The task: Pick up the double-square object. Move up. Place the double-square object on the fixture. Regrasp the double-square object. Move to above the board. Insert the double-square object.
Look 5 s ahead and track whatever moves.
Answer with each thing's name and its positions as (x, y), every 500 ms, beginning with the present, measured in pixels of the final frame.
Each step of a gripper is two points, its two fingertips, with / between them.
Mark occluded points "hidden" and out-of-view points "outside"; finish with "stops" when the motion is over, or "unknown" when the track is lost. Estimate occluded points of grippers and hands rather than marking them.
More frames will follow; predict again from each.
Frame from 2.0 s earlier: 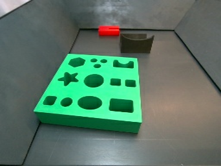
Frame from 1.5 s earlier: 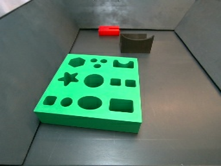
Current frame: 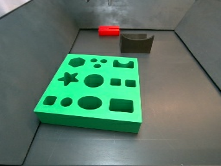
gripper: (110, 5)/(90, 2) (111, 8)/(95, 4) (113, 11)/(100, 5) (110, 11)/(99, 6) (112, 18)/(106, 11) (112, 26)/(107, 19) (107, 34)/(102, 27) (108, 38)/(103, 30) (110, 41)/(104, 33) (113, 38)/(105, 31) (110, 36)/(107, 33)

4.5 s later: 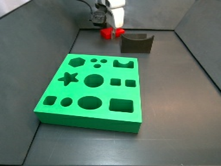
red double-square block: (112, 33) (111, 32) (111, 32) (111, 27) (111, 19) (112, 9) (113, 1) (119, 7) (125, 13) (131, 17) (135, 11)
gripper: (113, 38)/(105, 31) (110, 36)/(107, 33) (110, 36)/(106, 33) (111, 32)/(107, 29) (111, 23)/(107, 21) (112, 12)/(108, 10) outside (120, 7)/(113, 6) (131, 20)/(121, 19) (138, 22)/(127, 22) (147, 7)/(136, 7)

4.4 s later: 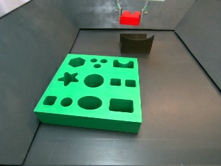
red double-square block: (130, 18) (134, 13) (137, 7) (139, 12) (138, 24) (138, 37) stops
gripper: (136, 22)/(126, 22) (146, 10)/(136, 10) (146, 5)/(136, 5) (146, 7)/(135, 8) (144, 27)/(134, 27) (143, 39)/(134, 39) (147, 39)/(130, 39) (151, 28)/(130, 28) (155, 12)/(132, 11) (159, 1)/outside (158, 2)/outside

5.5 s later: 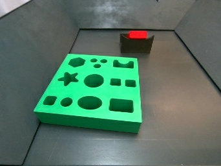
gripper: (157, 1)/outside outside outside outside (151, 5)/(128, 4) (147, 22)/(126, 21) (145, 35)/(125, 35) (140, 37)/(132, 37) (146, 20)/(136, 21) (151, 3)/(141, 3) outside

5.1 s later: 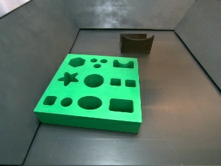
red double-square block: hidden hidden hidden hidden hidden hidden (122, 14) (124, 35) (126, 55) (124, 65) (125, 65)
gripper: outside outside outside outside outside outside (133, 9)/(112, 8) (134, 37)/(116, 36) (134, 60)/(117, 59) (132, 65)/(116, 64) (134, 64)/(118, 64)

